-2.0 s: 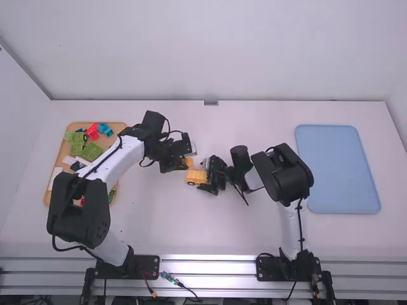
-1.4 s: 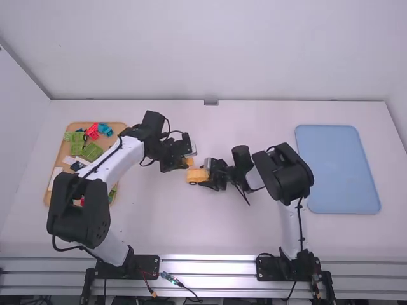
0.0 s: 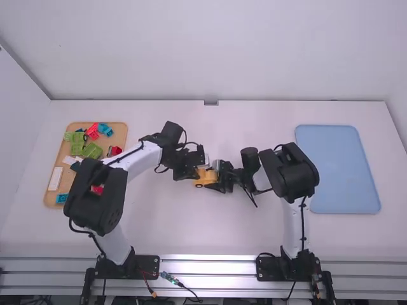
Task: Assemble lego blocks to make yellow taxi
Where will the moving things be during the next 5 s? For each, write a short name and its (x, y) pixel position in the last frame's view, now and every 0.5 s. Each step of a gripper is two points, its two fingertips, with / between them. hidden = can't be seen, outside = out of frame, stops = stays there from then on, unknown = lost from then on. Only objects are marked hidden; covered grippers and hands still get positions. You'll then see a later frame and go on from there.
yellow lego roof block: (199, 172) (204, 173) (204, 174) (205, 175) (205, 175) (208, 176) (209, 176) (192, 174) (175, 174) (175, 178) (175, 182)
robot's left gripper: (199, 170)/(199, 177) (205, 171)/(205, 177) (205, 173)/(205, 179) (206, 173)/(206, 179) (206, 173)/(206, 179) (207, 174)/(207, 180) (207, 173)/(208, 179) (202, 170)/(202, 176) (176, 175)/(177, 180) (176, 181)/(177, 190) (175, 169)/(178, 190)

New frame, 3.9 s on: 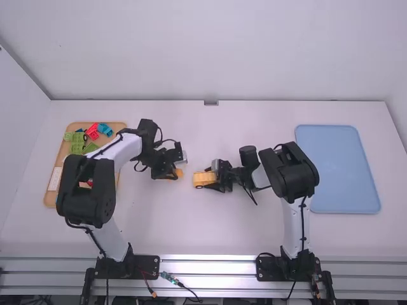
yellow lego roof block: (175, 173) (175, 177) (175, 181) stops
robot's left gripper: (176, 172)/(177, 177) (177, 181)/(178, 187) (174, 170)/(178, 192) (174, 171)/(176, 193) (176, 163)/(178, 187) (175, 169)/(180, 191) (176, 175)/(179, 194) (176, 177)/(178, 192) (176, 176)/(178, 190) (176, 177)/(178, 189) (173, 174)/(176, 187)

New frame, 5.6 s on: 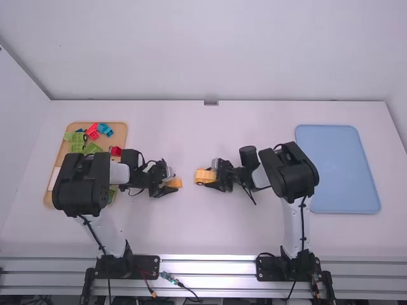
yellow lego roof block: (174, 183) (174, 183) (174, 183) (174, 180) (180, 171) (196, 167) (200, 171) (205, 175) (206, 176) stops
robot's left gripper: (175, 176)/(178, 189) (175, 177)/(177, 187) (175, 178)/(177, 187) (176, 179)/(177, 185) (180, 167)/(180, 173) (202, 166)/(201, 172) (209, 169)/(209, 175) (208, 172)/(208, 178) (209, 173)/(209, 180) stops

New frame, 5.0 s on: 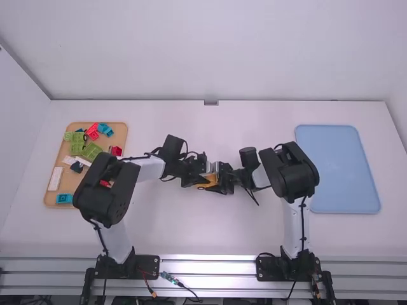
yellow lego car base with wheels: (207, 180) (206, 180) (206, 179) (205, 179) (205, 179) (217, 167) (262, 147) (309, 148) (320, 159) (321, 165) (321, 166)
yellow lego roof block: (207, 178) (207, 177) (206, 175) (206, 175) (205, 174) (218, 163) (264, 143) (312, 146) (324, 159) (325, 164) (326, 165)
robot's left gripper: (210, 175)/(210, 182) (209, 174)/(210, 186) (198, 164)/(201, 187) (174, 146)/(182, 168) (174, 147)/(182, 169) (172, 147)/(181, 168) (171, 147)/(180, 168) (171, 143)/(180, 165) (171, 142)/(180, 164) (168, 137)/(180, 157) (149, 134)/(170, 142)
robot's right gripper: (206, 187)/(206, 174) (206, 186)/(206, 173) (206, 185)/(206, 172) (205, 186)/(206, 168) (201, 186)/(201, 173) (208, 177)/(210, 164) (255, 145)/(264, 135) (308, 151)/(322, 148) (313, 161)/(327, 161) (308, 156)/(332, 156) (312, 154)/(338, 158)

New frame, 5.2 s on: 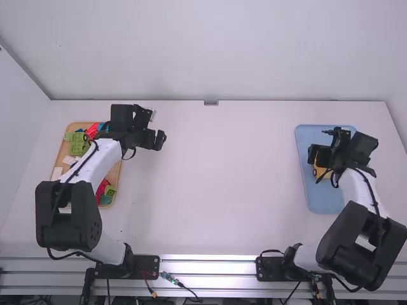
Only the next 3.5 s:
robot's left gripper: (143, 131)/(165, 137) (137, 127)/(158, 130) (131, 132)/(146, 133) (134, 159)/(140, 160) (138, 183)/(138, 183) (137, 184)/(137, 184) (133, 177)/(133, 177) unknown
robot's right gripper: (310, 149)/(336, 152) (303, 142)/(327, 144) (279, 161)/(293, 161) (281, 186)/(286, 186) (284, 187)/(284, 187) (288, 179)/(288, 179) (292, 175)/(292, 175) unknown

